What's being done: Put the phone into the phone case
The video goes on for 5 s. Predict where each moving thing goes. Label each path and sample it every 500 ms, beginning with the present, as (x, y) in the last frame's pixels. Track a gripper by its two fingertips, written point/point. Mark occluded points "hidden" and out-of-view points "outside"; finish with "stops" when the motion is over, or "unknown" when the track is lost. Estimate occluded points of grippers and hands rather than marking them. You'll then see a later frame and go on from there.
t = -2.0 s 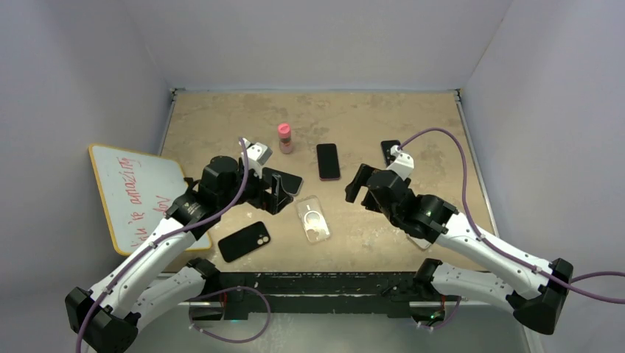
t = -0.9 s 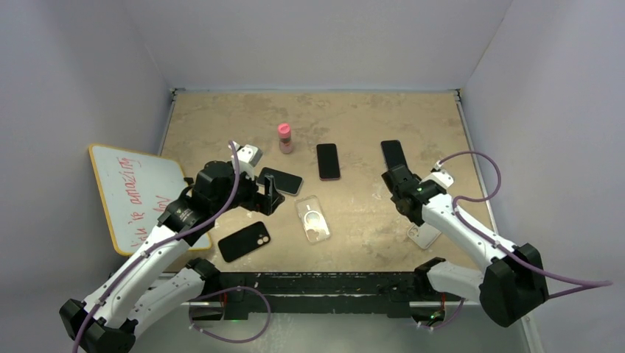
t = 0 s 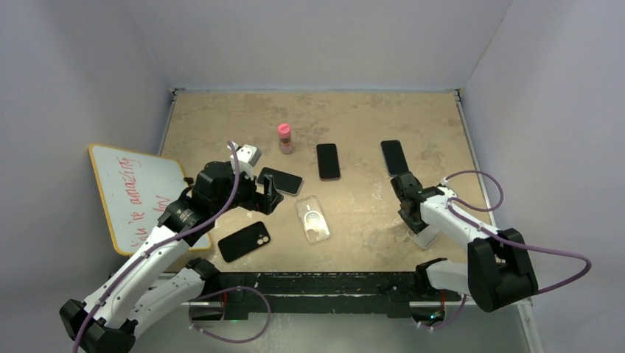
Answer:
whitish phone case: (428, 231) (425, 227) (400, 217) (385, 215) (371, 213) (362, 212) stops
robot's left gripper: (257, 186)/(282, 196) (257, 186)/(282, 196) (257, 187)/(282, 196) (259, 188)/(284, 197) (254, 186)/(280, 195) (239, 179)/(268, 187) (235, 177)/(264, 184) (226, 176)/(257, 182) (222, 177)/(253, 180) stops
robot's right gripper: (411, 218)/(418, 226) (412, 218)/(412, 218) (383, 208)/(383, 208) (354, 219)/(354, 219) (336, 206)/(357, 204) (301, 178)/(324, 168) (289, 183)/(308, 169) (276, 187)/(293, 171) (270, 194)/(284, 178) (269, 192)/(283, 179) (272, 192)/(287, 182)

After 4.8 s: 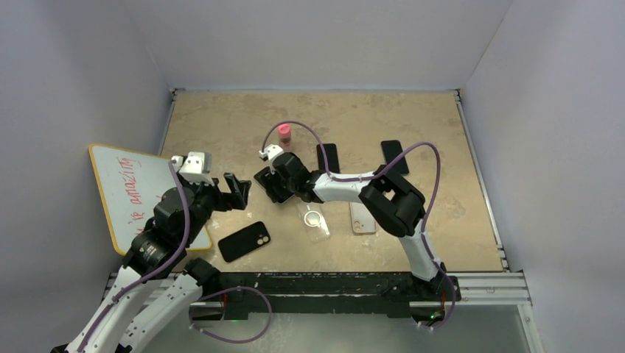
black phone: (274, 185) (281, 188) (286, 189) (296, 189) (335, 190) (364, 200) (365, 208) stops
robot's left gripper: (219, 178)/(249, 181) (217, 180)/(248, 181) (216, 181)/(246, 182) (215, 182)/(246, 182) (217, 182)/(247, 182) (222, 183)/(253, 184) (225, 183)/(255, 185) (225, 184)/(256, 185) (227, 184)/(257, 186) (248, 185)/(275, 190) (307, 204)/(327, 209)
robot's right gripper: (270, 191)/(284, 180) (274, 194)/(291, 185) (275, 193)/(292, 186) (283, 191)/(301, 184) (330, 191)/(351, 187) (358, 203)/(379, 202) (355, 210)/(375, 210) (354, 210)/(374, 209) (353, 209)/(376, 208) (364, 210)/(382, 211) (370, 208)/(383, 209)

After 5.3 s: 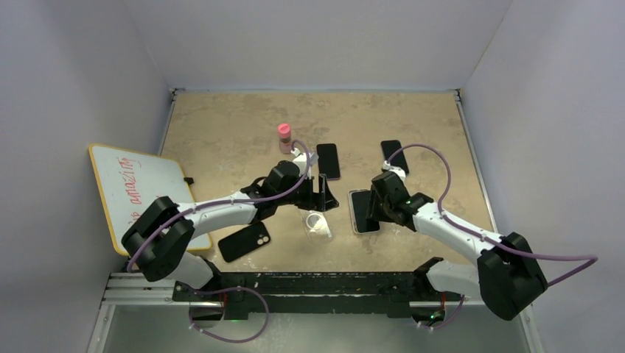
black phone: (365, 211) (355, 210) (355, 209) (355, 209) (355, 209) (354, 209) (353, 209) (353, 209) (353, 209) (351, 208) (348, 207)
whitish phone case: (363, 212) (355, 212) (355, 212) (355, 212) (355, 212) (354, 212) (353, 212) (353, 211) (353, 211) (352, 210) (349, 208)
robot's left gripper: (320, 201)/(338, 204) (329, 210)/(341, 211) (331, 214)/(342, 216) (333, 211)/(344, 211) (337, 212)/(347, 213) (340, 215)/(349, 215) (344, 218)/(350, 219) (337, 213)/(344, 214) stops
robot's right gripper: (369, 212)/(380, 214) (364, 210)/(367, 210) (357, 203)/(369, 205) (363, 206)/(371, 208) (364, 213)/(369, 215) (366, 218)/(369, 219) (365, 215)/(365, 215) (360, 212)/(372, 216) (350, 208)/(367, 213) (347, 205)/(362, 212) (348, 202)/(359, 210)

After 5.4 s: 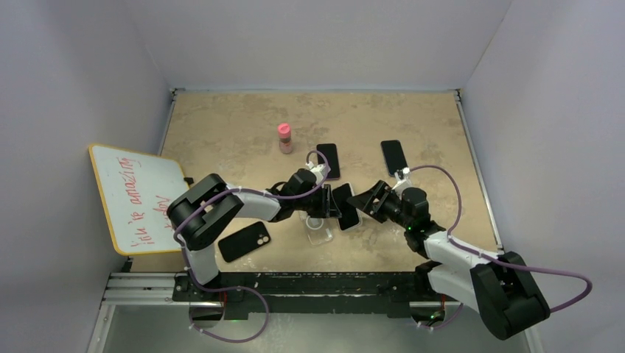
black phone: (345, 207) (343, 207) (344, 207) (345, 207) (345, 206) (342, 184) (342, 179) (341, 181) (337, 183) (329, 190) (325, 193)
whitish phone case: (347, 207) (345, 207) (346, 207) (346, 207) (346, 206) (342, 184) (342, 179) (341, 181) (337, 183) (329, 190) (325, 193)
robot's left gripper: (337, 215)/(341, 215) (335, 215)/(339, 215) (334, 215)/(339, 215) (334, 215)/(339, 215) (326, 209)/(343, 211) (321, 207)/(336, 208) (329, 207)/(337, 206) (335, 205)/(336, 205) (329, 205)/(333, 204) (316, 193)/(324, 190) (324, 194)/(326, 193)
robot's right gripper: (347, 200)/(357, 207) (344, 204)/(352, 209) (350, 211)/(351, 211) (349, 211)/(353, 213) (351, 210)/(351, 210) (349, 192)/(349, 192) (350, 187)/(350, 187) (349, 190)/(349, 190) (346, 192)/(346, 192) (339, 197)/(339, 197) (334, 201)/(334, 202)

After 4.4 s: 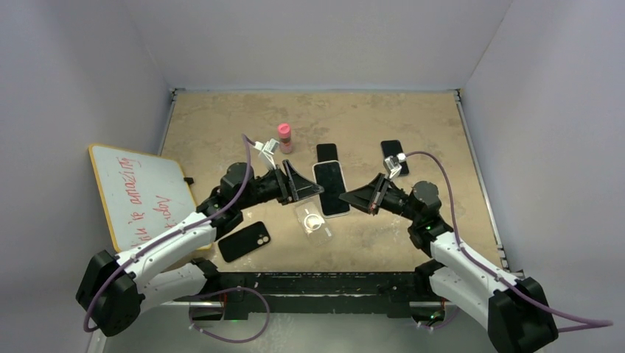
black phone: (331, 188) (325, 193) (325, 194) (324, 192) (324, 194) (324, 203) (325, 207) (326, 212) (327, 209) (327, 207) (328, 201)
whitish phone case: (331, 188) (325, 193) (325, 194) (324, 192) (324, 194) (324, 203) (325, 207) (326, 212) (327, 209) (327, 207) (328, 201)
robot's left gripper: (315, 191)/(323, 189) (321, 195)/(326, 193) (324, 194)/(326, 194) (325, 192)/(326, 192) (323, 194)/(324, 193) (324, 202)/(325, 202) (326, 211)/(327, 211) (326, 211)/(327, 211) (327, 208)/(328, 208) (327, 207)/(328, 207) (322, 208)/(325, 209)
robot's right gripper: (340, 196)/(340, 196) (334, 201)/(334, 201) (335, 203)/(336, 206) (336, 208)/(336, 210) (337, 212)/(337, 212) (335, 202)/(336, 204) (333, 197)/(334, 198) (333, 189)/(333, 189) stops

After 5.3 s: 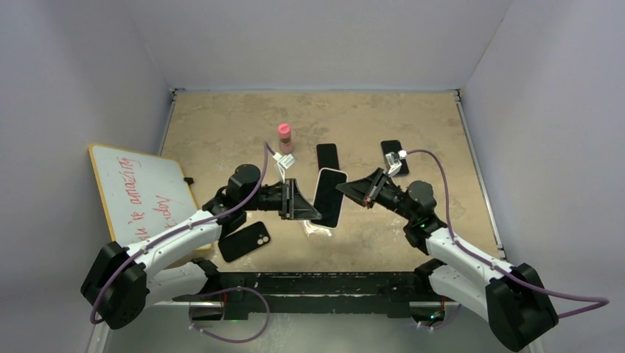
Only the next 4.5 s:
black phone: (328, 198) (327, 199) (328, 200) (329, 203) (336, 209) (353, 217) (356, 218) stops
whitish phone case: (328, 198) (327, 199) (328, 200) (329, 203) (336, 209) (354, 218) stops
robot's left gripper: (319, 215)/(321, 216) (316, 216)/(318, 216) (315, 221)/(318, 220) (310, 219)/(317, 219) (279, 189)/(301, 197) (264, 187)/(288, 197) (259, 186)/(285, 195) (255, 183)/(282, 193) (250, 183)/(278, 192) (249, 183)/(278, 192)
robot's right gripper: (337, 186)/(337, 186) (337, 188)/(337, 189) (336, 188)/(336, 189) (336, 191)/(336, 191) (340, 195)/(340, 195) (356, 203)/(358, 204) (359, 198)/(371, 201) (346, 175)/(369, 181) (324, 161)/(348, 164) (318, 163)/(342, 163)

